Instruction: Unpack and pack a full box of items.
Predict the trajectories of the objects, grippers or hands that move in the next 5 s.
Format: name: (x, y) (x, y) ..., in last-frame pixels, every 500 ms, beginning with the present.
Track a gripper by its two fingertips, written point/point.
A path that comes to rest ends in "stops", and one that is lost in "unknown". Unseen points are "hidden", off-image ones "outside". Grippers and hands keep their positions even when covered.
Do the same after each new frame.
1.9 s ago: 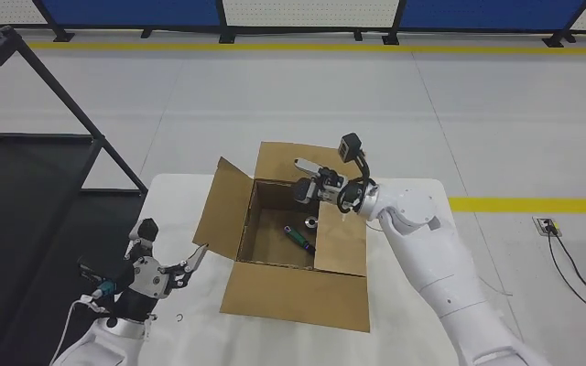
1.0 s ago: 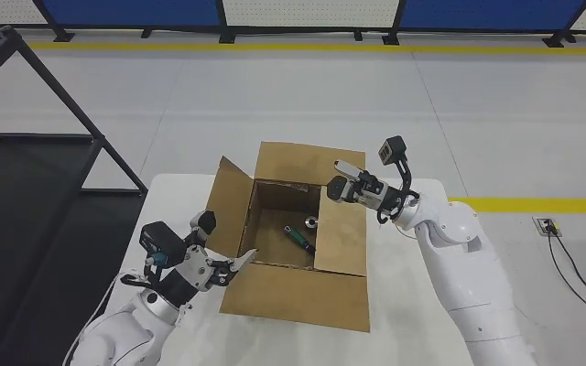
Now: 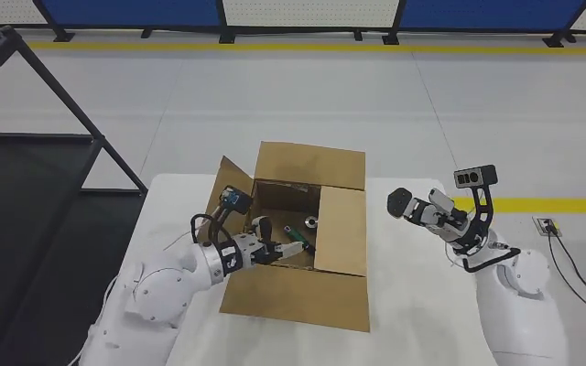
robot's left gripper: (267, 224)/(304, 247) (283, 231)/(318, 252) (272, 228)/(301, 235) (284, 228)/(311, 228) (305, 227)/(330, 221) (317, 223)/(343, 215) (326, 209)/(352, 204) (337, 207)/(363, 205) (347, 200)/(378, 202) (371, 204)/(409, 209) (375, 205)/(413, 210)
robot's right gripper: (435, 193)/(388, 197) (428, 196)/(383, 201) (434, 201)/(388, 204) (434, 203)/(389, 206) (449, 219)/(399, 217) (448, 231)/(396, 226) (408, 263)/(370, 248) (375, 266)/(354, 251) (381, 287)/(360, 261) (390, 297)/(368, 264) (386, 290)/(372, 261)

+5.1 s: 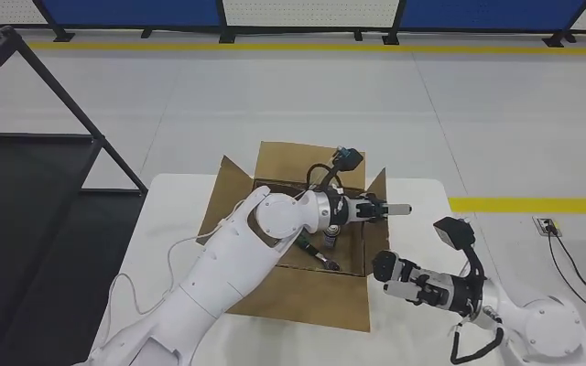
robot's left gripper: (374, 204)/(412, 209) (372, 204)/(408, 209) (373, 207)/(409, 211) (383, 209)/(421, 212) (380, 205)/(414, 208) (339, 189)/(367, 194) (305, 192)/(332, 194) (278, 195)/(307, 188) (234, 203)/(263, 186) (219, 214)/(243, 190) (216, 215)/(238, 190)
robot's right gripper: (388, 289)/(374, 261) (387, 277)/(379, 256) (394, 288)/(380, 259) (388, 286)/(379, 258) (392, 264)/(395, 251) (396, 242)/(396, 240) (404, 237)/(400, 237) (402, 234)/(399, 237) (398, 231)/(395, 234) (392, 227)/(391, 230) (389, 224)/(392, 233)

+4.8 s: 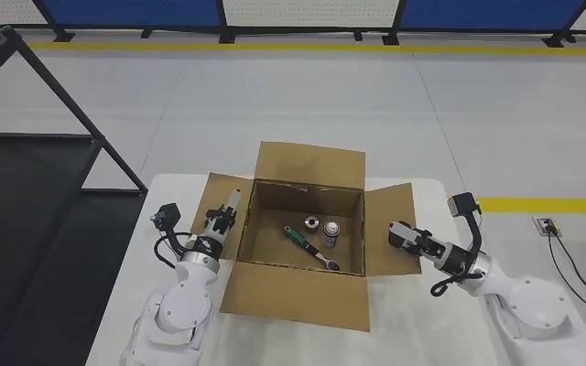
robot's left gripper: (216, 215)/(238, 190) (216, 214)/(238, 189) (218, 213)/(240, 188) (217, 213)/(239, 188) (205, 203)/(216, 181) (197, 205)/(198, 184) (188, 205)/(181, 183) (163, 211)/(136, 192) stops
robot's right gripper: (392, 226)/(392, 230) (384, 228)/(393, 240) (381, 230)/(393, 245) (379, 229)/(392, 241) (335, 243)/(359, 231) (316, 242)/(346, 229) (296, 256)/(334, 229) (296, 242)/(338, 218) (305, 236)/(348, 217) (309, 239)/(352, 220) (313, 239)/(345, 225)

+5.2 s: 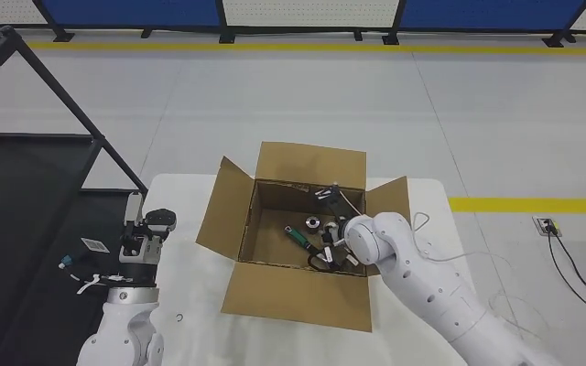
white spray can: (331, 234) (328, 227) (338, 219) (355, 212) (360, 207) (371, 201) (388, 195) (405, 189) (434, 185) (458, 200) (479, 220)
robot's right gripper: (318, 235)/(339, 226) (315, 227)/(329, 221) (323, 216)/(337, 211) (354, 209)/(365, 205) (355, 209)/(367, 206) (403, 188)/(415, 186) (402, 189)/(414, 187) (402, 189)/(414, 187) (424, 182)/(437, 182) (467, 192)/(484, 194) (473, 214)/(491, 217)

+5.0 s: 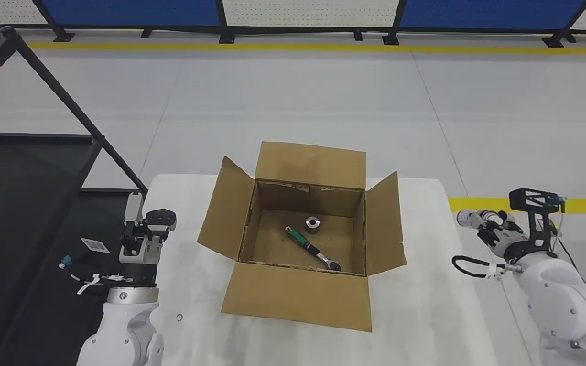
white spray can: (479, 220) (464, 231) (449, 242) (440, 247) stops
robot's left gripper: (163, 213)/(133, 194) (163, 213)/(133, 194) (163, 213)/(133, 194) (163, 213)/(133, 194) (163, 213)/(133, 194) (163, 213)/(133, 194) (163, 213)/(133, 194) (163, 213)/(133, 194) (163, 213)/(133, 194) (143, 214)/(107, 195) (130, 220)/(91, 202)
robot's right gripper: (473, 214)/(491, 217) (465, 220)/(483, 221) (441, 239)/(459, 238) (432, 244)/(448, 243) (429, 245)/(445, 244) (429, 239)/(459, 238) (434, 234)/(464, 233) (433, 216)/(499, 214) (434, 216)/(501, 214) (423, 197)/(500, 176) (387, 199)/(457, 165)

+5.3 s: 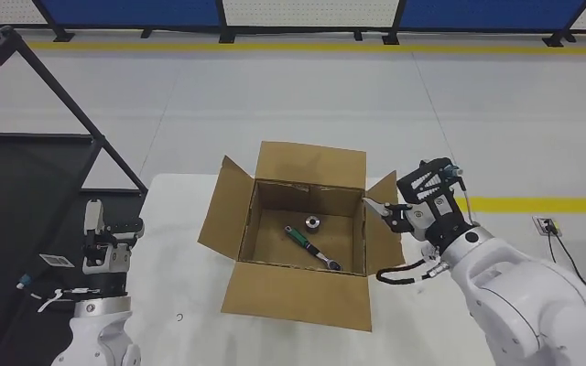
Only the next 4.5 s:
robot's right gripper: (360, 204)/(424, 166) (347, 211)/(408, 169) (294, 217)/(338, 169) (289, 224)/(330, 181) (289, 235)/(329, 195) (287, 239)/(328, 212) (287, 235)/(330, 216) (289, 228)/(329, 218) (290, 221)/(325, 211) (288, 224)/(327, 203)

